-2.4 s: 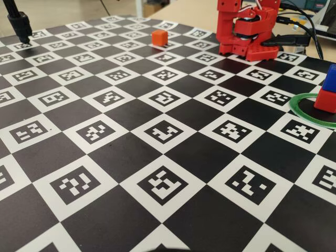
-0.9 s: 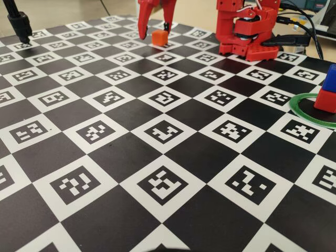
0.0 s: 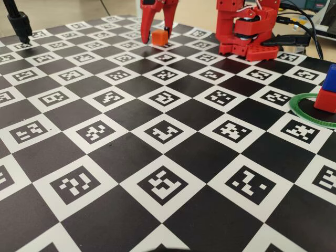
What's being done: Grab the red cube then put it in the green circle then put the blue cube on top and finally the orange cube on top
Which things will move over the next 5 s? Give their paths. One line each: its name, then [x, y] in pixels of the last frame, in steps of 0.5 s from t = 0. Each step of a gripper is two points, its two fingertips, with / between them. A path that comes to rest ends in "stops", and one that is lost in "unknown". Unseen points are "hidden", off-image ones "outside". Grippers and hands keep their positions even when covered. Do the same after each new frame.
orange cube: [160, 38] [160, 38] [160, 38] [163, 37] [156, 24] [138, 5] [133, 2] [175, 1] [258, 11] [328, 22] hidden
red robot gripper: [145, 43]/[167, 38] [143, 41]/[162, 31] [146, 41]/[162, 32] [157, 40]/[165, 32] [149, 28]/[158, 19] [132, 9]/[143, 2] outside outside [267, 13]/[281, 8] [321, 23]/[335, 18] outside

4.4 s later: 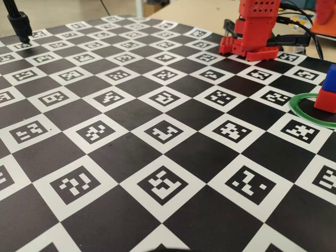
orange cube: [328, 22] hidden hidden hidden hidden [334, 57] [335, 58] [335, 60] [335, 62] stops

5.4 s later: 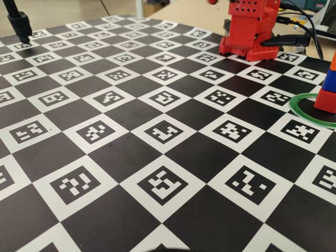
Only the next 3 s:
red robot gripper: [212, 4]/[233, 2] [196, 18]/[208, 16] [179, 32]/[183, 30] [171, 49]/[170, 48] [175, 60]/[173, 59] [190, 62]/[186, 62] [194, 63]/[190, 64]

